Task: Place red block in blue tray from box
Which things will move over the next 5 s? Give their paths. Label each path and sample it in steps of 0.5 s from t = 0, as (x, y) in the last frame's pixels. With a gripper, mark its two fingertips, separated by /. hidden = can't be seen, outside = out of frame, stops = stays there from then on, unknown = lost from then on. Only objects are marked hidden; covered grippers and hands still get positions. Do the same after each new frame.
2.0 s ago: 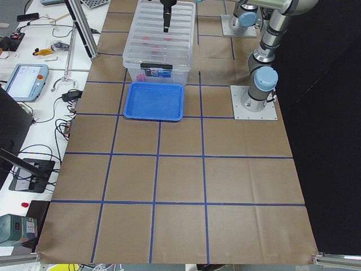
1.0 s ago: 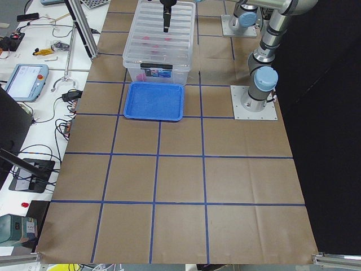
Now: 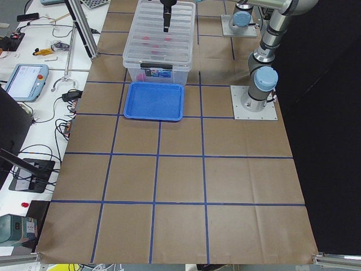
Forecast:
clear plastic box lid: (162, 31) (162, 31) (162, 31) (162, 31) (163, 30) (163, 27) (163, 25) (164, 22) (164, 19) (165, 16) (165, 13)
robot's right gripper: outside outside (174, 2)/outside (174, 4)/outside (175, 5)/outside (175, 3)/outside (176, 1)/outside outside outside outside outside

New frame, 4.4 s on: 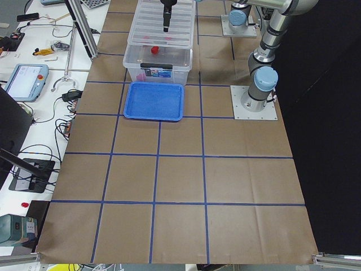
clear plastic box lid: (165, 16) (165, 13) (166, 10) stops
robot's left gripper: (166, 32)/(168, 21) (163, 32)/(171, 22) (162, 32)/(174, 24) (162, 35)/(178, 31) (159, 36)/(176, 35) (156, 37)/(172, 36) (153, 45)/(168, 44) (154, 57)/(168, 56) (156, 68)/(169, 68) (157, 73)/(169, 73) (159, 72)/(165, 73)

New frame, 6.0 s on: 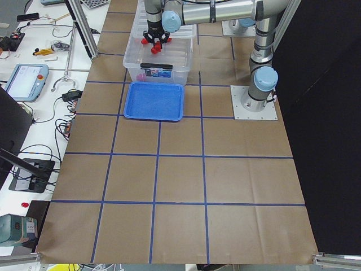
red block: (158, 46) (153, 64) (153, 81) (155, 97) (156, 101) stops
robot's left gripper: (156, 48)/(161, 48) (150, 66)/(156, 65) (151, 84)/(156, 84) (154, 98)/(160, 99) (154, 101)/(160, 101) (149, 92)/(163, 92) (151, 72)/(167, 70) (154, 57)/(170, 52) (157, 53)/(170, 44) (165, 42)/(171, 32) (171, 36)/(174, 25)

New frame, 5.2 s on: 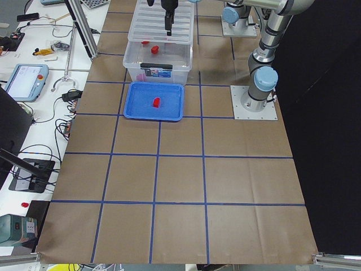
clear plastic box lid: (164, 12) (164, 15) (163, 17) (163, 20) (162, 22) (162, 24) (162, 25) (162, 28) (162, 29) stops
robot's right gripper: outside outside outside outside outside (181, 0)/outside (181, 1)/outside (181, 3)/outside (180, 4)/outside (179, 1)/outside outside

